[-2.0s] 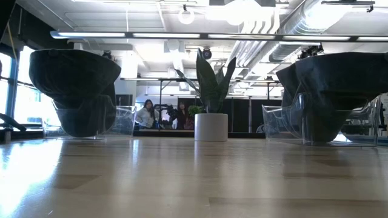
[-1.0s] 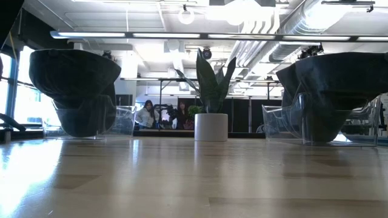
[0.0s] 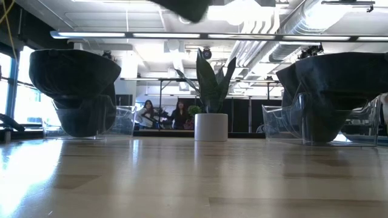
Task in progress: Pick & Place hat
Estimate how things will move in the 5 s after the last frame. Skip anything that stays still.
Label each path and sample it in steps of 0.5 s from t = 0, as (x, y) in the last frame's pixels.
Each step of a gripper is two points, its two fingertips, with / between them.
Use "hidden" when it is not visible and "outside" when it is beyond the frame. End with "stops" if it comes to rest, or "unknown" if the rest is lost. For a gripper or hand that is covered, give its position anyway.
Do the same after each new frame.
black baseball cap: (183, 2) (135, 25) (116, 79) (108, 86) (104, 87) (101, 86) (87, 82) (80, 81) (77, 82) (74, 84) (71, 87)
stack of dark caps: (77, 88) (77, 88) (77, 88) (73, 88) (67, 87) stops
robot's left gripper: outside outside (131, 58)/(131, 58) (111, 68)/(111, 68) (110, 64)/(108, 55) (116, 63)/(116, 62) (90, 58)/(90, 57) (73, 38)/(73, 35) (78, 40)/(78, 26) (64, 59)/(64, 59) (55, 59)/(55, 58)

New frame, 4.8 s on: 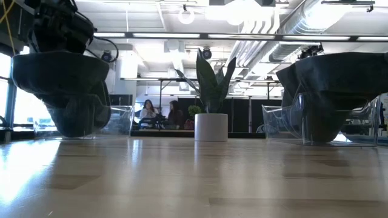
robot's left gripper: (48, 63)/(48, 62) (77, 39)/(77, 38) (58, 63)/(58, 63) (69, 61)/(70, 61) (113, 22)/(113, 22) outside outside outside outside (103, 23)/(103, 23) (95, 39)/(95, 39)
robot's right gripper: outside outside outside outside outside outside (318, 12)/(318, 12) (309, 46)/(309, 46) stops

